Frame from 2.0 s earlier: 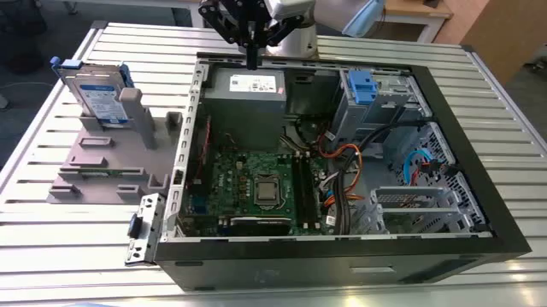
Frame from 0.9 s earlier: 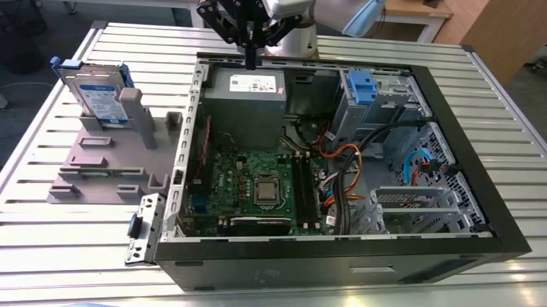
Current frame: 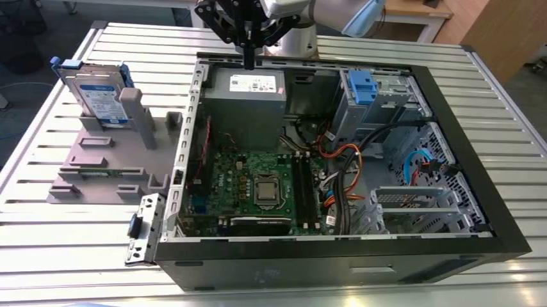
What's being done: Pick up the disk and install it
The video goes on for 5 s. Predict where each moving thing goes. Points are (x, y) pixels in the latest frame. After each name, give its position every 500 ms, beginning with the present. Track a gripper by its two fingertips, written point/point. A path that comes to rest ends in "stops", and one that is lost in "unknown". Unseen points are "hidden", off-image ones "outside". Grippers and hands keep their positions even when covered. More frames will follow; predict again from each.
gripper: (251, 68)/(251, 68) (251, 68)/(251, 68) (250, 68)/(249, 68) (247, 68)/(247, 68) (246, 68)/(246, 68) (246, 68)/(245, 68) (245, 68)/(244, 68) (244, 68)/(243, 68) stops

